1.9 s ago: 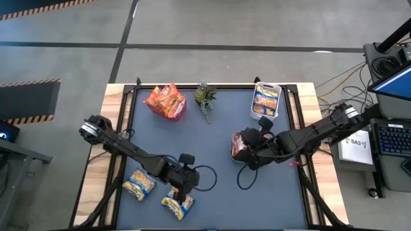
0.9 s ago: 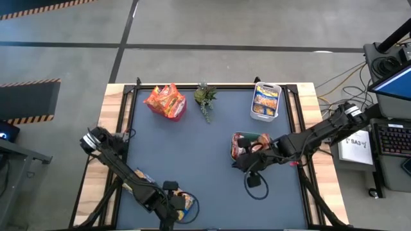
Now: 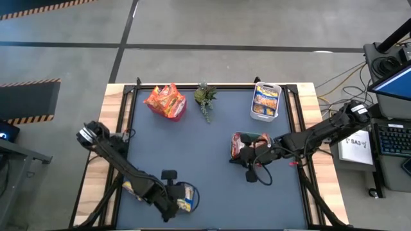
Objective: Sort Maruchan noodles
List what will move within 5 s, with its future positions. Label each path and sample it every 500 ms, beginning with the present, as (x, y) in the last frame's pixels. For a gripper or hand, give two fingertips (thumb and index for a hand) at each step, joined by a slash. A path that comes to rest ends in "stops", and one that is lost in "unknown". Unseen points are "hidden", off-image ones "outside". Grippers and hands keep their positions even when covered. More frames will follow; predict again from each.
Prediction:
blue and yellow noodle packet: (179, 198) (184, 177) (186, 167) stops
robot's left gripper: (179, 195)/(179, 195) (181, 189)/(181, 189) (185, 176)/(185, 176) (184, 175)/(184, 175) (182, 173)/(182, 173) (179, 171)/(179, 171) (182, 171)/(182, 171) stops
robot's right gripper: (229, 162)/(229, 162) (229, 162)/(229, 162) (225, 156)/(225, 156) (210, 151)/(210, 151) (199, 157)/(199, 157) (196, 157)/(197, 156) (194, 161)/(197, 153) (194, 162)/(198, 153) (194, 161)/(199, 152) (193, 163)/(198, 155) (190, 163)/(195, 155)

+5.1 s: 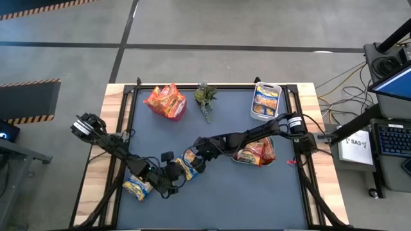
blue and yellow noodle packet: (187, 165) (187, 165) (186, 165) (186, 166) (186, 166) (186, 166) (186, 166) (186, 166) (186, 166) (186, 166) (202, 144)
human hand: outside outside outside outside outside outside outside outside outside (103, 66)/(110, 73) (89, 105)/(97, 111)
robot's left gripper: (184, 172)/(184, 172) (183, 172)/(183, 172) (182, 173)/(182, 173) (182, 173)/(182, 173) (182, 173)/(182, 173) (182, 172)/(182, 172) (180, 172)/(181, 173) (178, 171)/(178, 174) (178, 167)/(178, 170) (167, 129)/(169, 132) (163, 125)/(166, 128)
robot's right gripper: (191, 163)/(195, 155) (191, 164)/(196, 156) (189, 163)/(194, 156) (186, 166)/(190, 160) (187, 166)/(189, 161) (187, 165)/(189, 161) (187, 163)/(189, 160) (187, 163)/(189, 160) (187, 163)/(189, 159) (188, 162)/(189, 159) (186, 158)/(188, 155)

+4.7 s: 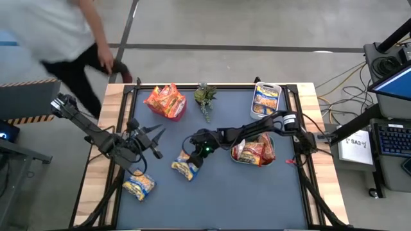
blue and yellow noodle packet: (186, 166) (213, 129) (240, 93) (248, 96) (256, 98) (264, 101) stops
human hand: (103, 66)/(110, 73) (80, 131)/(88, 136) (57, 196)/(66, 199) outside outside outside outside outside outside outside outside
robot's left gripper: (163, 124)/(165, 128) (164, 125)/(166, 129) (164, 126)/(166, 129) (164, 126)/(166, 129) (164, 126)/(166, 129) (164, 126)/(166, 129) (164, 126)/(166, 129) (164, 126)/(166, 129) (177, 144)/(178, 148) (142, 181)/(143, 184) (142, 184)/(143, 187)
robot's right gripper: (187, 161)/(189, 158) (189, 148)/(191, 145) (236, 99)/(240, 94) (261, 100)/(264, 94) (264, 104)/(266, 99) (260, 106)/(262, 99) (256, 104)/(259, 98) (249, 110)/(253, 105) (234, 137)/(236, 131) (236, 141)/(237, 136) (236, 141)/(237, 136)

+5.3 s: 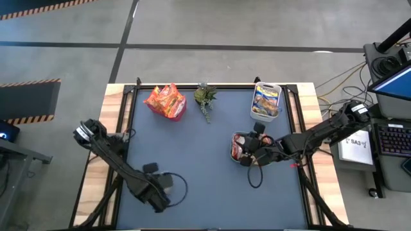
blue and yellow noodle packet: hidden hidden (182, 191) (183, 191) (184, 191) (189, 182) (197, 173) stops
robot's left gripper: (158, 184)/(159, 187) (171, 182)/(172, 185) (174, 177)/(174, 183) (173, 178)/(173, 184) (174, 182)/(174, 186) (179, 175)/(179, 175) (189, 167)/(189, 167) (197, 164)/(197, 164) (193, 173)/(193, 173) (191, 178)/(191, 178) (189, 179)/(189, 179)
robot's right gripper: (235, 141)/(237, 136) (234, 143)/(236, 138) (234, 143)/(236, 138) (233, 143)/(235, 138) (233, 143)/(235, 138) (233, 143)/(235, 138) (232, 143)/(234, 138) (228, 147)/(230, 142) (213, 154)/(215, 149) (209, 167)/(213, 160) (207, 169)/(212, 160)

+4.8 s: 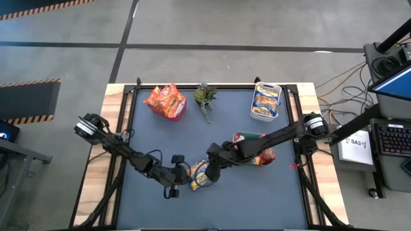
blue and yellow noodle packet: (200, 175) (198, 175) (197, 175) (196, 175) (196, 175) (195, 174) (194, 168) (218, 120) (240, 91) (259, 92) (267, 93)
robot's left gripper: (191, 179)/(191, 179) (187, 179)/(187, 179) (187, 179)/(187, 179) (187, 180)/(187, 180) (187, 180)/(187, 180) (187, 180)/(187, 183) (183, 168)/(182, 171) (176, 139)/(176, 143) (177, 133)/(178, 137) stops
robot's right gripper: (208, 168)/(213, 160) (203, 168)/(209, 159) (198, 174)/(203, 166) (195, 178)/(199, 171) (195, 178)/(199, 171) (195, 175)/(197, 171) (195, 169)/(197, 165) (209, 132)/(212, 128) (245, 83)/(249, 82) (263, 75)/(268, 75) (264, 83)/(269, 82)

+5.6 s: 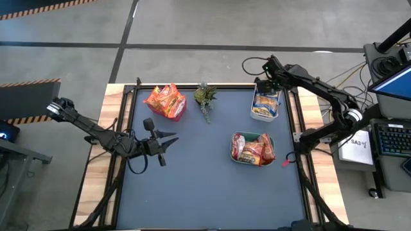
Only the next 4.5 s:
robot's right gripper: (268, 87)/(276, 86) (272, 90)/(279, 88) (270, 84)/(274, 83) (263, 89)/(268, 89) (268, 90)/(277, 90) (273, 88)/(281, 87) (272, 88)/(273, 88) (267, 92)/(267, 92) (264, 93)/(264, 93) (260, 93)/(260, 93)

